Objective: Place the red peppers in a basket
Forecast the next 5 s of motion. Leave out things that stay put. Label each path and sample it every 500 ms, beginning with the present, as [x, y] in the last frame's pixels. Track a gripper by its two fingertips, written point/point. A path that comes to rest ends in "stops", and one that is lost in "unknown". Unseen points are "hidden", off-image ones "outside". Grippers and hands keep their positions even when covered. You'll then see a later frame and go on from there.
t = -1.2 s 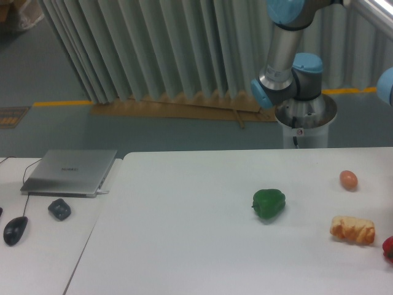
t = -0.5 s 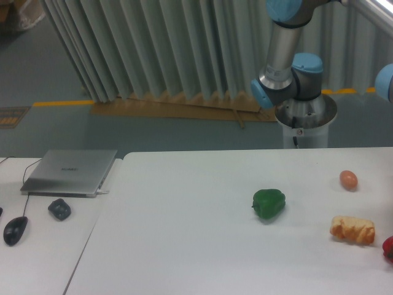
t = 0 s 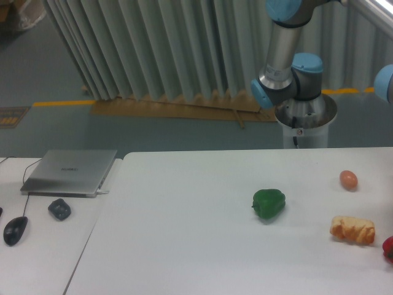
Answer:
robot gripper: outside outside [383, 217]/[392, 220] [382, 222]/[392, 224] [382, 228]/[392, 230] [382, 230]/[392, 232] [384, 231]/[392, 233] [385, 234]/[392, 237] [387, 239]/[392, 241] [391, 239]/[392, 242] [392, 237]/[392, 240]

